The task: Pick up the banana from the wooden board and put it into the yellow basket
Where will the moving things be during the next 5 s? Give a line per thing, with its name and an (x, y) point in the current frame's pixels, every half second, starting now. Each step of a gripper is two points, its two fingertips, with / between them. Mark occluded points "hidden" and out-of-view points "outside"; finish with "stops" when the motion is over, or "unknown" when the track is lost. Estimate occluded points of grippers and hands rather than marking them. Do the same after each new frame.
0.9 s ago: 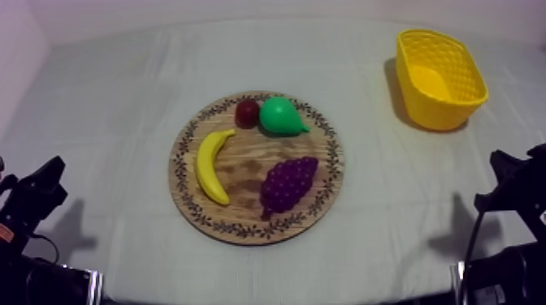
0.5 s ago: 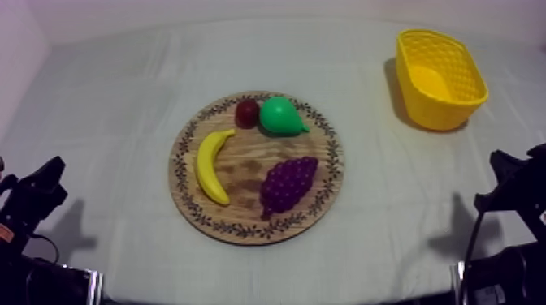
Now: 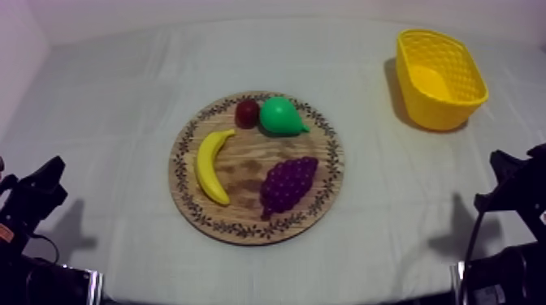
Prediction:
robot's right gripper: (495, 155)/(495, 155) (487, 156)/(487, 155) (475, 159)/(476, 159) (488, 121)/(489, 121) (481, 30)/(481, 30) (376, 17)/(377, 17) (267, 77)/(268, 77) (233, 103)/(235, 103) (203, 121)/(258, 116) (184, 142)/(245, 131) (182, 156)/(238, 145)

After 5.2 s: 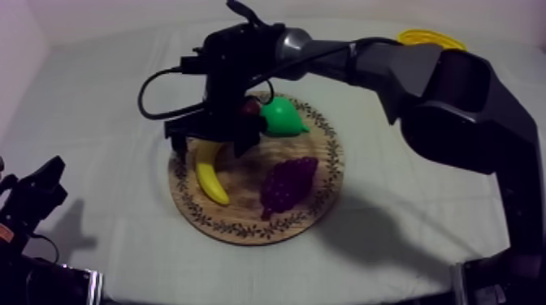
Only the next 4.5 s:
yellow toy banana: (210, 165) (221, 156) (232, 147) (304, 113) (392, 73) (441, 64) (436, 88) (439, 91) stops
robot's right gripper: (183, 159)/(238, 148) (195, 165)/(228, 157) (211, 153)/(229, 148) (277, 72)/(297, 71) (396, 25)/(412, 29) (433, 37)/(448, 42) (438, 35)/(474, 48) (491, 43)/(516, 51) (507, 110)/(513, 110) (493, 162)/(494, 162)

